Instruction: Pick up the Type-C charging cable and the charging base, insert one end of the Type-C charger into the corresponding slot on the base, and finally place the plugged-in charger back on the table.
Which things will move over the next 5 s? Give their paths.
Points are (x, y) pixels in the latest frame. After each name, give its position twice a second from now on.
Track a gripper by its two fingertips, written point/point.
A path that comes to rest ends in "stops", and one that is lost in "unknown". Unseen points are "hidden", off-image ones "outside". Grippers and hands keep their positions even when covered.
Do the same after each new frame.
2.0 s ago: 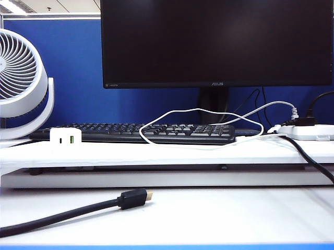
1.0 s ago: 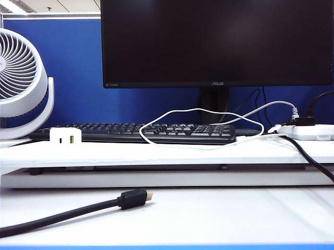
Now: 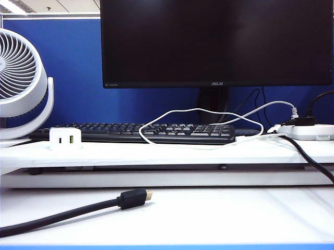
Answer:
white charging base: (66, 139) (66, 139) (66, 139) (66, 139) (67, 136) (70, 135) (74, 139) stops
robot's left gripper: outside (37, 36)/(66, 23) (63, 91)/(83, 89) (63, 127)/(79, 130) (59, 141)/(76, 146) (53, 142)/(86, 136) (51, 152)/(96, 134) (71, 100)/(101, 88) (86, 90)/(78, 82) (92, 122)/(83, 120) (91, 142)/(82, 142)

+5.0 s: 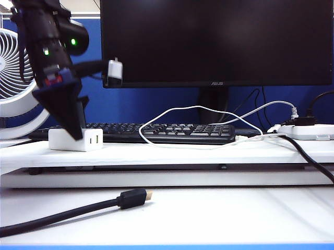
white charging base: (75, 140) (79, 137) (74, 140) (74, 140) (74, 140) (91, 128) hidden hidden hidden hidden hidden
robot's left gripper: (91, 144)/(83, 145) (90, 149)/(90, 149) (79, 149)/(87, 144) (89, 148)/(94, 152) (77, 148)/(80, 156) (91, 149)/(93, 150) (151, 55)/(158, 41) outside outside outside outside
robot's right gripper: outside outside outside outside outside outside outside (284, 6)/(285, 6) (259, 84)/(259, 84) (249, 128)/(252, 124) (245, 145)/(247, 139)

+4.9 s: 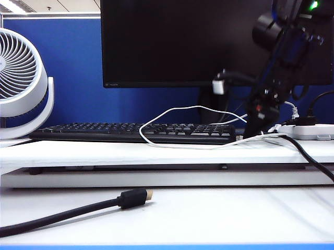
white Type-C cable: (210, 131) (213, 132) (218, 124) (221, 127) (219, 134) (219, 136) (218, 137) (218, 137) (216, 135) (209, 130) (214, 127)
robot's right gripper: (244, 141)/(246, 135) (255, 141)/(255, 141) (252, 89)/(252, 89) (240, 92)/(240, 93) (231, 139)/(231, 138) (216, 130)/(225, 129) (208, 116)/(230, 127) (237, 132)/(264, 140) (240, 152)/(241, 153) (238, 128)/(239, 128) (232, 106)/(233, 106)

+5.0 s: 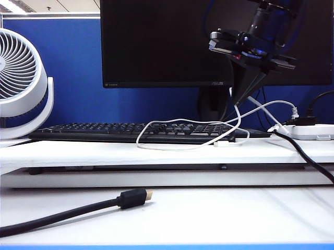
white Type-C cable: (215, 127) (236, 133) (235, 155) (237, 155) (237, 155) (235, 157) (233, 158) (226, 158) (213, 154) (194, 129) (202, 113)
robot's right gripper: (232, 106)/(233, 106) (279, 115)/(280, 115) (237, 102)/(267, 110) (223, 94)/(249, 105) (234, 120)/(262, 130) (258, 133)/(289, 141) (259, 146)/(284, 152) (270, 151)/(272, 152) (224, 120)/(225, 121) outside outside

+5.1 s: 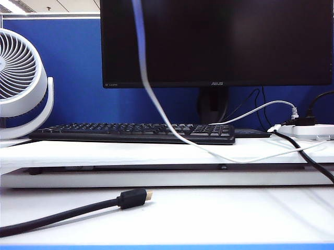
white Type-C cable: (205, 112) (218, 105) (232, 101) (272, 94) (257, 106) (273, 102) (264, 108) (259, 110) (256, 111) stops

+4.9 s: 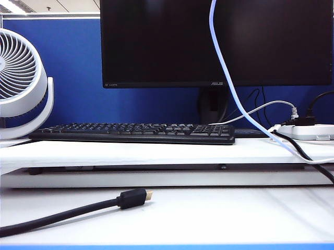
white Type-C cable: (254, 112) (254, 112) (253, 113) (253, 112) (254, 112) (254, 112) (252, 113) (251, 113) (249, 114) (246, 115) (243, 116)

